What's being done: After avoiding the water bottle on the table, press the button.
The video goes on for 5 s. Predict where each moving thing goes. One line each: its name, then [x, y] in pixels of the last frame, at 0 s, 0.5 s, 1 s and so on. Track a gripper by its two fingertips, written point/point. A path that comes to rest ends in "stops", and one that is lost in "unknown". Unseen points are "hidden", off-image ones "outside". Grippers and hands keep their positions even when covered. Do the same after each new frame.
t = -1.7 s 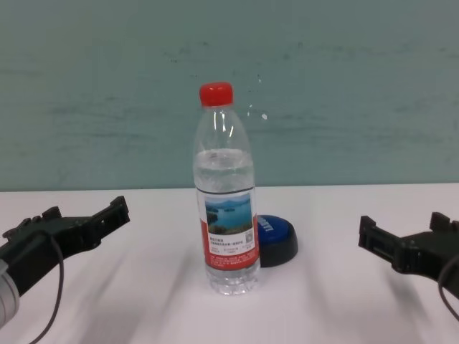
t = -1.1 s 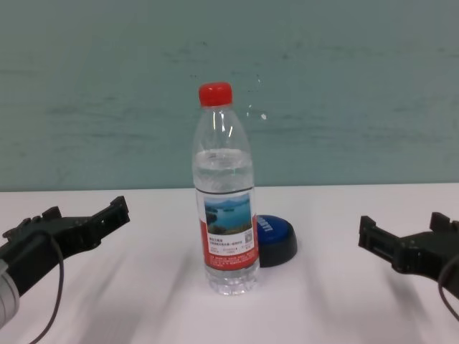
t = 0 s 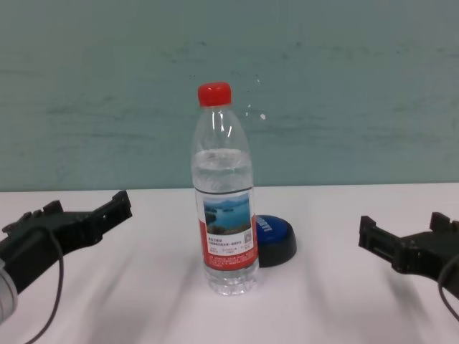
robot's left gripper: [37, 183]/[105, 191] [30, 173]/[103, 186] [53, 190]/[124, 215] [93, 210]/[157, 247] [104, 199]/[166, 235] [121, 185]/[181, 217] [130, 184]/[190, 216] [116, 183]/[180, 220] [63, 186]/[127, 226] [2, 174]/[65, 213] outside/[56, 201]

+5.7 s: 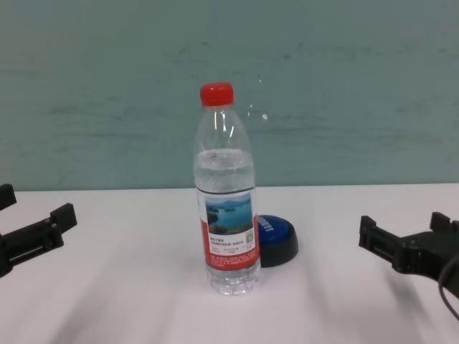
robot's left gripper: outside/[56, 200] outside/[52, 215] outside/[31, 222] outside/[31, 205] outside/[54, 188] [47, 153]/[96, 183] [87, 151]/[133, 181] [114, 147]/[157, 177] [128, 148]/[170, 178] [127, 149]/[169, 179] [94, 150]/[139, 179]

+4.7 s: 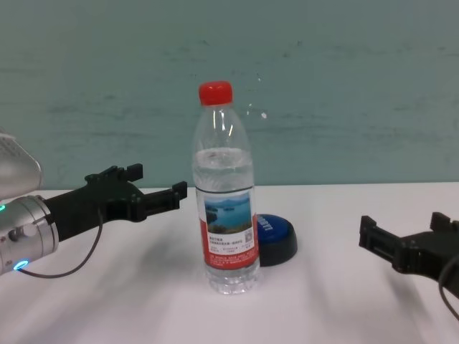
robot's left gripper: [119, 148]/[162, 177] [70, 151]/[118, 181] [32, 154]/[87, 189] [41, 166]/[103, 202] [84, 183]/[150, 214] [102, 199]/[173, 234] [79, 218]/[153, 254] [56, 221]/[130, 253] [48, 221]/[122, 250] stops
robot's right gripper: [361, 214]/[427, 214] [361, 214]/[427, 214] [361, 214]/[427, 214] [361, 214]/[427, 214] [361, 214]/[427, 214] [361, 214]/[427, 214] [361, 214]/[427, 214] [361, 214]/[427, 214] [361, 214]/[427, 214] [361, 214]/[427, 214] [354, 211]/[418, 206]

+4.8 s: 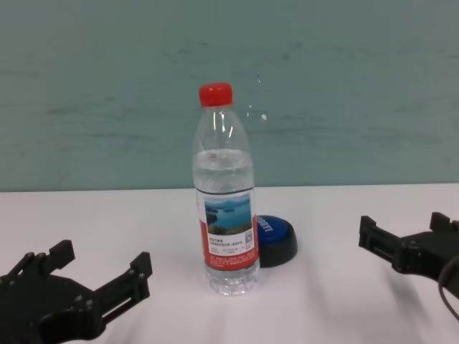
robot's right gripper: [358, 212]/[424, 211] [345, 208]/[407, 200] [327, 206]/[382, 192] [325, 217]/[377, 198] [346, 232]/[401, 209] [361, 238]/[413, 212] [365, 222]/[415, 201] [364, 228]/[413, 202] [372, 243]/[420, 204] [383, 234]/[430, 196] [408, 215]/[456, 181]

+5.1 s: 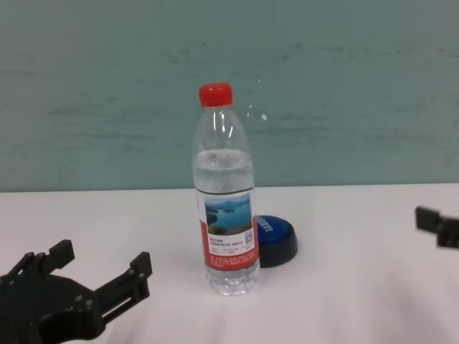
robot's right gripper: [412, 210]/outside [419, 202]/outside [416, 201]/outside [407, 186]/[455, 160] [390, 156]/[435, 134] [373, 140]/[416, 123] [357, 137]/[399, 125] [332, 152]/[373, 140] [319, 164]/[360, 151] [316, 178]/[356, 164] [309, 191]/[348, 176]

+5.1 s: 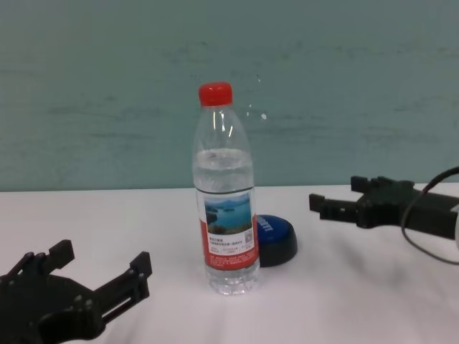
robot's right gripper: [308, 191]/[348, 176] [300, 185]/[338, 171] [290, 176]/[329, 162] [286, 172]/[324, 159] [281, 179]/[318, 166] [279, 189]/[316, 176] [275, 197]/[312, 184] [271, 206]/[308, 193] [270, 213]/[306, 199] [273, 197]/[310, 184] [279, 177]/[317, 165]

